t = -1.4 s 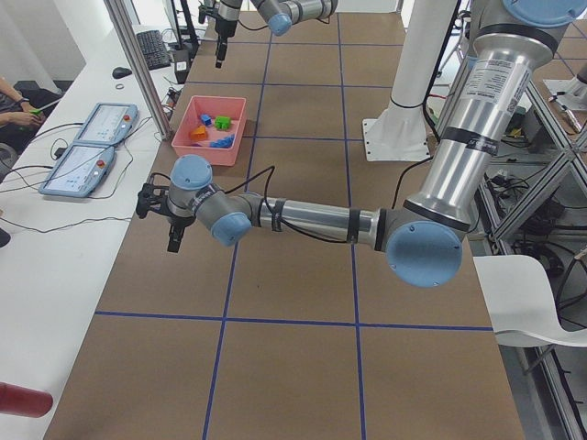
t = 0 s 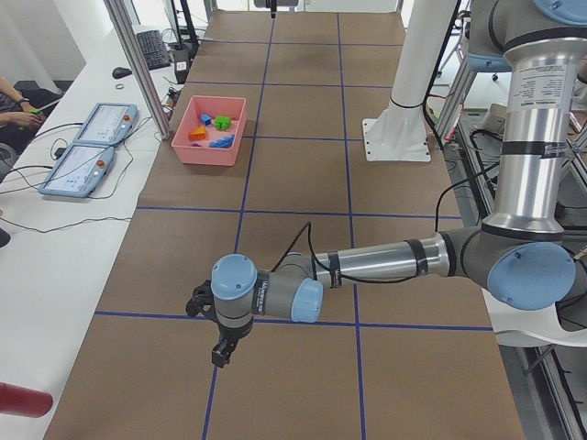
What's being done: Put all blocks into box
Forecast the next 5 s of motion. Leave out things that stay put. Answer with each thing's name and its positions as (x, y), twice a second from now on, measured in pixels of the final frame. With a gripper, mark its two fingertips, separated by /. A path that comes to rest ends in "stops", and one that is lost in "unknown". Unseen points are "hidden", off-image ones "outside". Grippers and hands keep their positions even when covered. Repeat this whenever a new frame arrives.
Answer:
robot's left gripper: (225, 358)/(245, 328) (236, 367)/(255, 335) (234, 358)/(251, 325) (250, 325)/(260, 291) (257, 322)/(264, 288) stops
robot's right gripper: (273, 20)/(268, 10) (279, 10)/(276, 2) (288, 12)/(286, 4) (290, 12)/(289, 5) (290, 10)/(288, 4) (286, 6)/(286, 0) stops

